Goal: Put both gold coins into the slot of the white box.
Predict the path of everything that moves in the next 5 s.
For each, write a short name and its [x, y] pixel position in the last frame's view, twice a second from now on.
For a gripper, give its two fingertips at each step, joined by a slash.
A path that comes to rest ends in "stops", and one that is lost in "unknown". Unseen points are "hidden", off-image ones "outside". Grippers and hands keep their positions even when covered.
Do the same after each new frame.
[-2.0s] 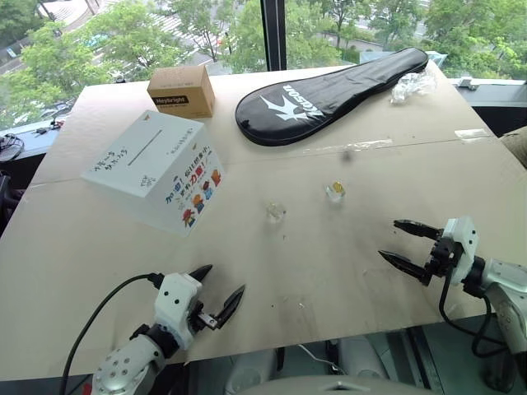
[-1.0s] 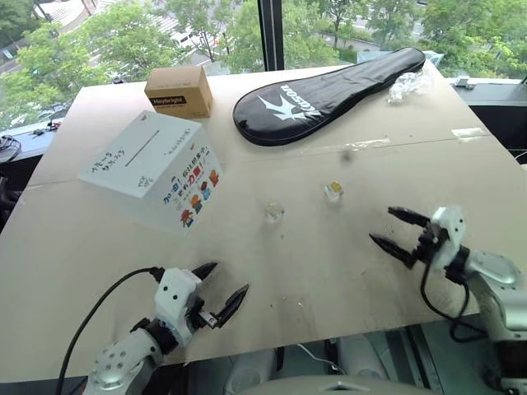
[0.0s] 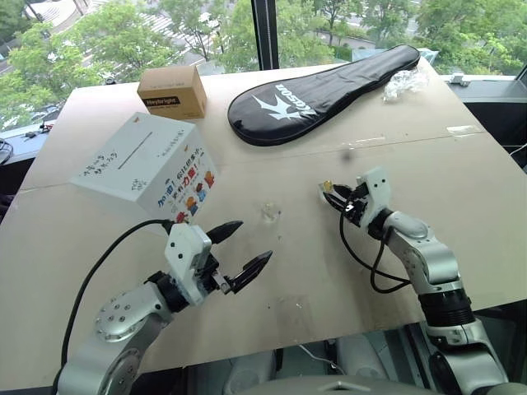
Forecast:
gold coin: [327, 185] [325, 186] [322, 186] [305, 159] [279, 165] [272, 172] [269, 177] [222, 152] [147, 151] [111, 155] hidden
left gripper: [243, 221]/[273, 251] [243, 223]/[273, 252] [243, 224]/[273, 253] [251, 201]/[279, 211] [261, 167]/[265, 167] [261, 164]/[265, 166] [264, 167]/[268, 168] [217, 142]/[219, 142] [151, 142]/[153, 144] [115, 146]/[118, 148] [110, 147]/[122, 150]
right gripper: [323, 193]/[332, 185] [321, 190]/[327, 184] [319, 188]/[323, 184] [302, 160]/[306, 158] [277, 165]/[280, 162] [270, 173]/[273, 170] [267, 177]/[271, 174] [309, 172]/[314, 165] [293, 157]/[302, 126] [287, 158]/[295, 128] [290, 152]/[299, 122]

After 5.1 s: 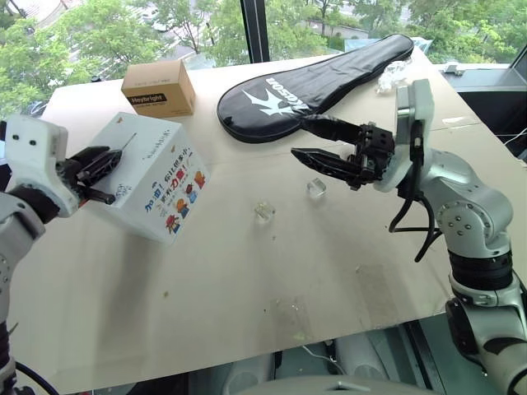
gold coin: [260, 207] [260, 207] [260, 206] [259, 205] [258, 203] [245, 184] [236, 169] [236, 170] [236, 172] [237, 173] [239, 169]
left gripper: [110, 147]/[123, 151] [152, 118]/[173, 128] [187, 177]/[204, 190] [182, 210]/[199, 221] [176, 243]/[194, 253] [198, 195]/[209, 200] [218, 160]/[222, 163] [224, 164]/[228, 167] [227, 167]/[230, 169] [228, 169]/[232, 170] [230, 164]/[233, 166]
right gripper: [291, 151]/[300, 121] [299, 165]/[306, 138] [291, 185]/[297, 166] [272, 194]/[277, 182] [254, 204]/[257, 199] [241, 184]/[244, 181] [232, 168]/[235, 166] [232, 169]/[235, 166] [231, 171]/[234, 169] [231, 173]/[236, 169] [229, 175]/[242, 165]

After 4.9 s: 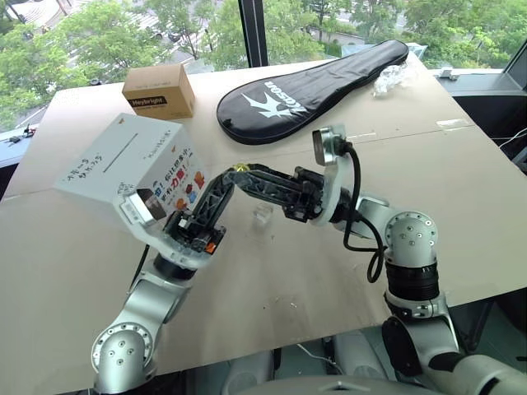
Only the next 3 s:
gold coin: [240, 173] [231, 153] [136, 134] [114, 148] [112, 152] [110, 153] hidden
left gripper: [232, 168]/[236, 170] [222, 149]/[225, 151] [132, 128]/[135, 130] [113, 142]/[115, 144] [111, 146]/[114, 148] [110, 148]/[112, 150] [95, 145]/[121, 153]
right gripper: [230, 176]/[244, 165] [224, 172]/[236, 164] [259, 157]/[272, 133] [272, 156]/[285, 120] [275, 151]/[290, 115] [280, 152]/[291, 114] [281, 154]/[293, 112]

